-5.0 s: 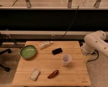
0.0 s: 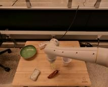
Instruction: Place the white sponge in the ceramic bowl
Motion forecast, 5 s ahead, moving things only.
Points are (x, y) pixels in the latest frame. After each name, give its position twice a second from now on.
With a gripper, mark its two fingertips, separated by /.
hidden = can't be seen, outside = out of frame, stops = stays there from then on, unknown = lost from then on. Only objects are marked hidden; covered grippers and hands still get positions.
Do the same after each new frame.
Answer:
robot's right gripper: (53, 69)/(47, 58) (49, 70)/(43, 60) (47, 70)/(39, 61) (45, 71)/(37, 63) (45, 71)/(36, 64) (44, 72)/(35, 65) (43, 72)/(34, 66) (42, 73)/(32, 67) (43, 73)/(33, 68) (42, 74)/(32, 69) (40, 78)/(29, 73)

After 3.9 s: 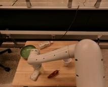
white sponge: (35, 75) (35, 75) (35, 75) (35, 75) (35, 73) (34, 71) (33, 68) (33, 66) (32, 64) (32, 62) (31, 60)
robot's right gripper: (43, 73)/(33, 68) (43, 74)/(33, 68) (40, 77)/(30, 72) (39, 79)/(30, 75) (36, 79)/(32, 77) (35, 77)/(35, 77) (36, 73)/(35, 73) (37, 69)/(36, 69) (40, 64)/(39, 64) (42, 61)/(41, 60) (39, 58)/(39, 58)

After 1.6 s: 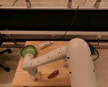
white sponge: (35, 75) (34, 72) (34, 70) (33, 68) (33, 66) (32, 64) (31, 61) (31, 59) (30, 57) (30, 55) (27, 52)
robot's right gripper: (38, 79)/(30, 75) (35, 78)/(33, 77) (36, 76)/(35, 76) (36, 72)/(35, 72) (38, 68)/(37, 68) (40, 63)/(39, 62) (41, 60)/(41, 60) (39, 57)/(39, 57) (38, 57)/(37, 57) (30, 57)/(29, 57) (28, 54)/(27, 53)

